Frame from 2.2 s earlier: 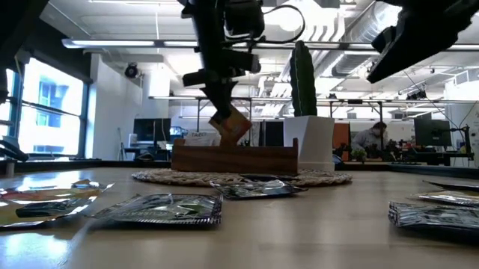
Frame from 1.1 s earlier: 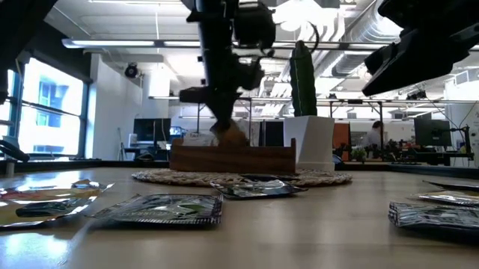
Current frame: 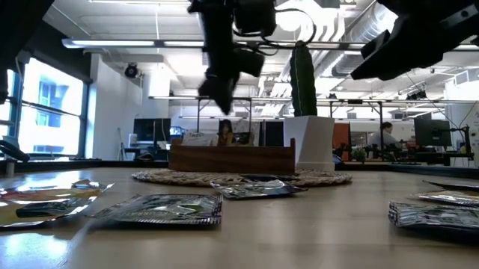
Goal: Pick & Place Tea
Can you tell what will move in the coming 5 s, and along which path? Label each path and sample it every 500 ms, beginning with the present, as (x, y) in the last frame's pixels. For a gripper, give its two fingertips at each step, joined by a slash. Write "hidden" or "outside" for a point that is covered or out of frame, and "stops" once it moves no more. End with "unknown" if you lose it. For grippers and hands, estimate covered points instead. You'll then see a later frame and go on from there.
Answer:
orange and red tea packet: (54, 192) (54, 192) (54, 192) (54, 192) (54, 192) (54, 192) (59, 192) (71, 192) (83, 192) (90, 192) (93, 191)
robot's left gripper: (227, 108)/(226, 112) (200, 59)/(199, 56) (136, 84)/(130, 82) (98, 122)/(86, 118) (95, 136)/(81, 133) (48, 171)/(27, 171) (42, 184)/(21, 186) (66, 184)/(50, 187) (74, 184)/(61, 188) (88, 180)/(78, 183) (104, 187)/(95, 191)
robot's right gripper: (352, 76)/(351, 76) (339, 58)/(330, 65) (265, 64)/(258, 71) (162, 121)/(169, 124) (100, 158)/(102, 158) (108, 167)/(125, 174) (110, 173)/(128, 183) (112, 171)/(130, 183) (117, 155)/(130, 165) (165, 170)/(177, 178) (159, 167)/(173, 177)

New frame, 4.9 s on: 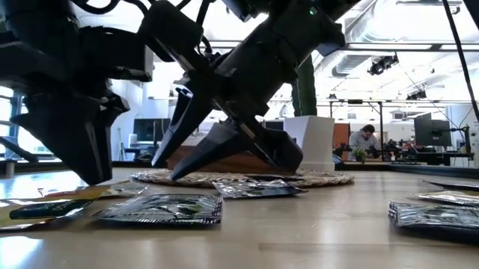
orange and red tea packet: (93, 191) (94, 191) (101, 190) (109, 190) (141, 169) (208, 118) (223, 119) (237, 123) (242, 136) (238, 150) (238, 150)
shiny dark foil tea packet: (258, 189) (258, 189) (250, 190) (239, 191) (233, 191) stops
robot's left gripper: (105, 182)/(96, 186) (105, 143)/(95, 145) (32, 189)/(18, 194) (85, 188)/(76, 193) (90, 183)/(83, 187) (107, 105)/(107, 104) (121, 86)/(121, 86) (117, 93)/(117, 93) stops
robot's right gripper: (157, 164)/(170, 175) (163, 169)/(176, 178) (164, 167)/(177, 176) (147, 187)/(160, 196) (151, 187)/(153, 189) (223, 107)/(223, 108) (239, 102)/(239, 102) (243, 112)/(243, 112) (247, 119)/(247, 118) (234, 105)/(235, 105) (238, 83)/(233, 85)

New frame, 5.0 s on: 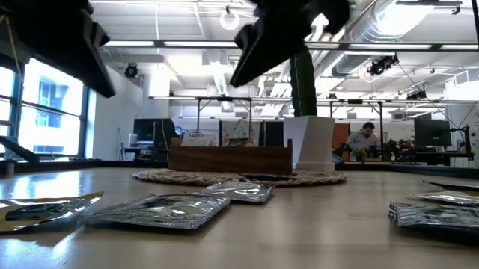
robot's left gripper: (114, 94)/(114, 94) (176, 65)/(176, 65) (254, 31)/(254, 31) (253, 23)/(253, 23) (240, 5)/(240, 5) (236, 31)/(236, 31) outside (200, 65)/(200, 65) (45, 64)/(33, 57) (68, 183)/(9, 188) (99, 180)/(54, 188)
robot's right gripper: (238, 83)/(233, 85) (327, 8)/(322, 9) outside outside outside outside outside (242, 23)/(242, 23) (221, 42)/(219, 42) (202, 82)/(190, 91) (192, 45)/(181, 60)

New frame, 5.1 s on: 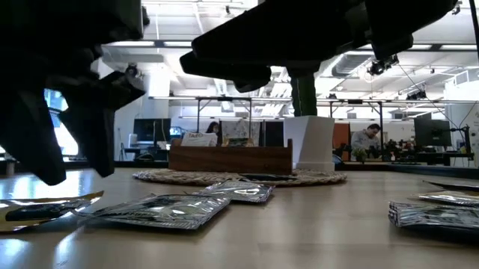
orange and red tea packet: (23, 211) (40, 208) (48, 207) (45, 207) (50, 206) (59, 204) (69, 203) (78, 201) (88, 199) stops
black and green foil tea packet: (158, 210) (159, 210) (160, 209) (159, 208) (160, 209) (166, 210) (169, 209) stops
robot's left gripper: (107, 175)/(57, 183) (131, 195)/(79, 209) (138, 176)/(91, 186) (120, 183)/(72, 194) (132, 189)/(88, 204) (95, 237)/(93, 238) (112, 202)/(98, 206) (150, 184)/(128, 198) (148, 174)/(133, 183) (103, 142)/(79, 147) (95, 171)/(72, 184)
robot's right gripper: (192, 46)/(181, 60) (193, 48)/(181, 62) (194, 51)/(182, 65) (195, 51)/(183, 65) (195, 52)/(183, 65) (195, 52)/(183, 66) (196, 51)/(184, 65) (200, 48)/(186, 63) (196, 74)/(188, 85) (180, 84)/(185, 99) (158, 33)/(156, 49)

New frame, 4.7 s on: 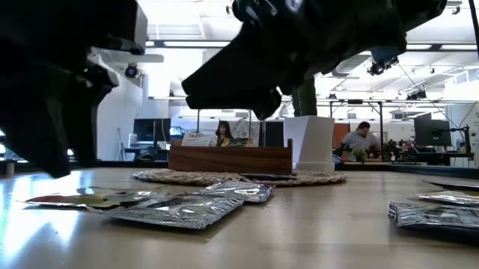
orange and red tea packet: (91, 199) (91, 199) (91, 199) (90, 193) (111, 190) (103, 186) (100, 183) (124, 157) (148, 130) (155, 104) (154, 96)
robot's left gripper: (92, 167)/(68, 178) (90, 171)/(68, 184) (92, 171)/(72, 184) (84, 190)/(64, 205) (92, 191)/(74, 204) (91, 192)/(74, 205) (91, 192)/(74, 205) (79, 172)/(59, 182) (137, 69)/(119, 54) (170, 80)/(152, 60) (164, 95)/(152, 82)
robot's right gripper: (183, 89)/(186, 102) outside/(134, 17) (167, 136)/(172, 142) (154, 187)/(159, 188) (153, 191)/(155, 182) (144, 184)/(146, 168) (142, 178)/(140, 166) (161, 168)/(161, 167) (192, 120)/(191, 119) (179, 88)/(179, 87) (178, 74)/(177, 73)

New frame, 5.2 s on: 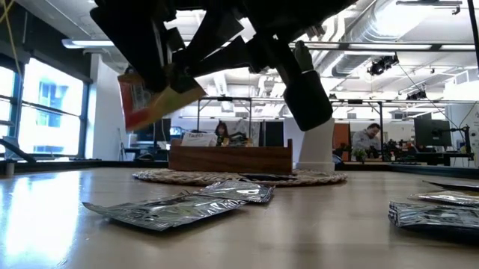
orange and red tea packet: (158, 98) (161, 103) (198, 89) (236, 75) (231, 102) (231, 103) (231, 103) (233, 101) (233, 100) (237, 110) (241, 122)
robot's left gripper: (163, 94)/(160, 91) (161, 99)/(161, 99) (207, 53)/(207, 53) (233, 73)/(233, 73) (234, 94)/(234, 94) (228, 103)/(228, 103) (229, 102)/(229, 102) (231, 99)/(231, 99) (231, 98)/(232, 98) (226, 104)/(228, 103) (212, 109)/(217, 109)
robot's right gripper: (180, 75)/(177, 72) (224, 100)/(217, 85) (311, 90)/(310, 84) (296, 96)/(295, 95) (251, 82)/(252, 84) (238, 88)/(238, 90) (238, 90)/(238, 90) (238, 89)/(239, 92) (239, 91)/(239, 92) (243, 99)/(243, 100) (246, 118)/(246, 118)

